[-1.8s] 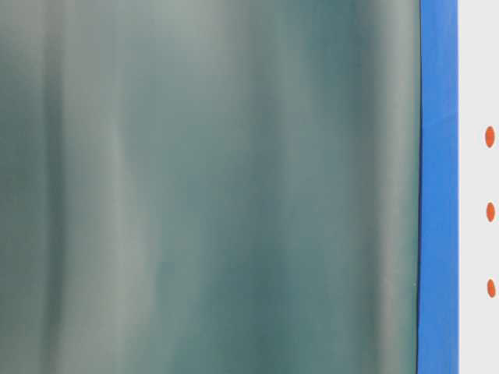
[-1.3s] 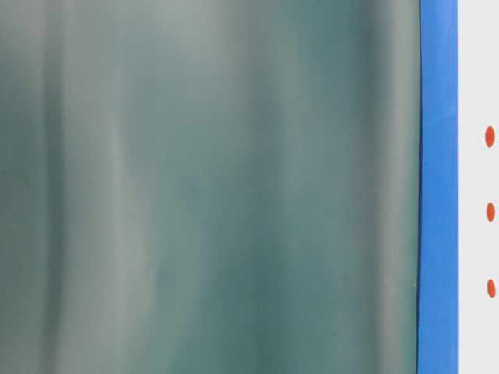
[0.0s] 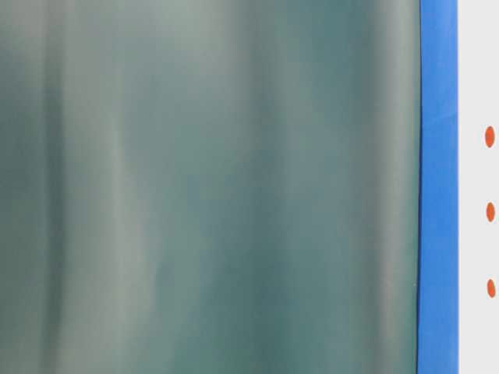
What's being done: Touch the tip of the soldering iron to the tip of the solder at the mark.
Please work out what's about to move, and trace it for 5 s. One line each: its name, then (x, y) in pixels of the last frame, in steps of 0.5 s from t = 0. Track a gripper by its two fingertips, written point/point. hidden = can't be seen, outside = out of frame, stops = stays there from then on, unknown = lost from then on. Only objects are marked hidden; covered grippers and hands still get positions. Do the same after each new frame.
red soldering iron: hidden hidden hidden hidden hidden (460, 46) (422, 67) (418, 70) (411, 80) (410, 80) (417, 96)
yellow solder wire: hidden hidden hidden hidden hidden hidden (431, 326) (423, 319) (442, 337) (468, 345) (483, 351)
left gripper: outside outside outside outside outside outside (435, 334)/(428, 324) (427, 327)/(420, 317) (442, 352)/(435, 342) (463, 365)/(456, 356) (476, 372)/(469, 365)
right gripper: outside outside outside outside outside outside (438, 31)/(431, 25) (434, 35)/(426, 29) (427, 45)/(420, 40) (427, 46)/(420, 41) (432, 62)/(425, 57)

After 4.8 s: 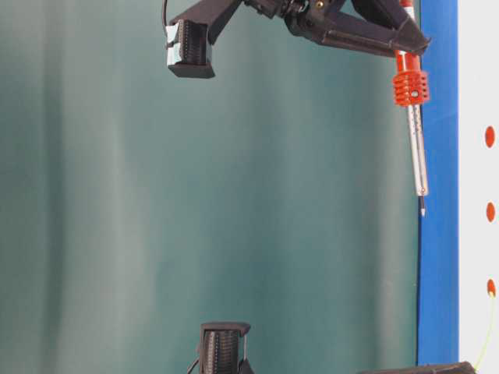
red soldering iron: (410, 80) (427, 121) (443, 155) (446, 156) (448, 157) stops
yellow solder wire: (483, 351) (483, 351) (486, 352) (486, 351) (487, 351) (488, 351) (490, 351) (490, 351) (490, 351) (484, 353) (466, 360)
right gripper: (426, 47)/(419, 41) (440, 87)/(433, 81) (455, 123)/(449, 117) (458, 124)/(451, 118) (459, 125)/(453, 118) (462, 124)/(456, 118) stops

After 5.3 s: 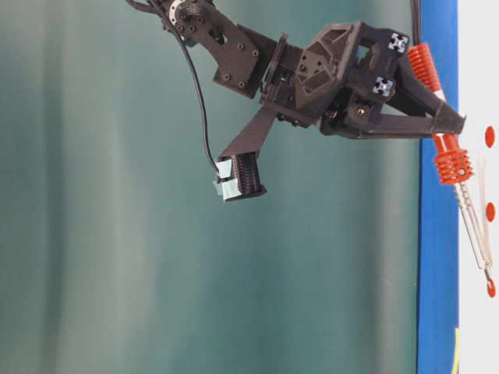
red soldering iron: (451, 157) (420, 125) (416, 74) (416, 73) (419, 72) (424, 69) (435, 71) (450, 78) (453, 79) (456, 80) (458, 80)
yellow solder wire: (455, 365) (451, 363) (451, 362) (439, 331) (447, 310) (471, 302) (476, 297) stops
left gripper: outside outside outside outside (454, 308)/(447, 297) (481, 290)/(474, 280) (487, 285)/(480, 275) (488, 286)/(481, 276) stops
right gripper: (463, 125)/(457, 119) (433, 92)/(427, 86) (430, 38)/(423, 32) (430, 37)/(423, 31) (432, 36)/(426, 30) (437, 33)/(430, 27) (447, 35)/(441, 29) (463, 42)/(457, 36) (466, 43)/(460, 37) (470, 43)/(463, 37) (472, 44)/(465, 37)

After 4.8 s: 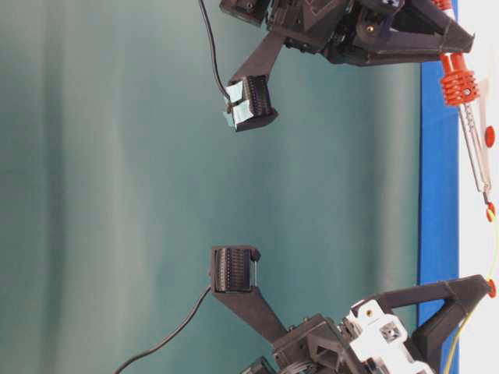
red soldering iron: (458, 80) (458, 80) (458, 80) (458, 80) (458, 80) (448, 73) (426, 55) (418, 2) (418, 2) (419, 2) (423, 2)
yellow solder wire: (478, 299) (478, 299) (478, 299) (478, 299) (461, 303) (437, 310) (433, 316) (427, 311) (414, 283) (438, 260) (460, 254)
left gripper: (490, 288)/(483, 277) (490, 288)/(483, 277) (490, 288)/(483, 277) (490, 288)/(483, 277) (472, 295)/(465, 285) (444, 310)/(437, 300) (438, 322)/(431, 311) (433, 312)/(426, 301) (430, 259)/(423, 249) (468, 210)/(461, 200) (494, 210)/(487, 200)
right gripper: (472, 44)/(465, 37) (472, 44)/(465, 37) (472, 44)/(465, 37) (472, 44)/(465, 37) (472, 44)/(465, 37) (462, 36)/(456, 30) (440, 19)/(434, 12) outside outside outside outside

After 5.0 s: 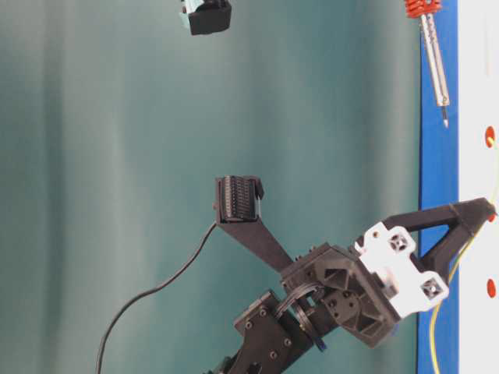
red soldering iron: (423, 2) (441, 3) (453, 7) (455, 9) (455, 9) (455, 9) (455, 9) (455, 9) (455, 9) (455, 9) (430, 9)
yellow solder wire: (460, 254) (458, 253) (458, 253) (459, 254) (459, 254) (459, 254) (458, 253) (457, 253) (457, 253) (408, 283) (407, 287)
left gripper: (494, 210)/(487, 200) (492, 209)/(485, 199) (492, 209)/(484, 198) (493, 210)/(486, 200) (493, 210)/(486, 200) (493, 210)/(486, 200) (492, 210)/(485, 199) (491, 208)/(484, 198) (491, 209)/(484, 199) (423, 255)/(416, 246) (421, 262)/(414, 253)

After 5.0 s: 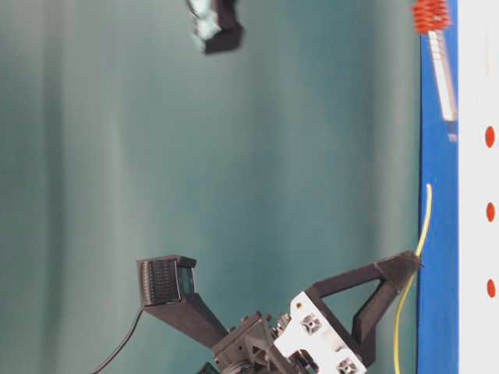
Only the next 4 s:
red soldering iron: (430, 9) (439, 9) (449, 8) (457, 8) hidden hidden hidden hidden hidden
left gripper: (421, 263)/(414, 253) outside outside outside outside outside outside outside (326, 368)/(318, 359)

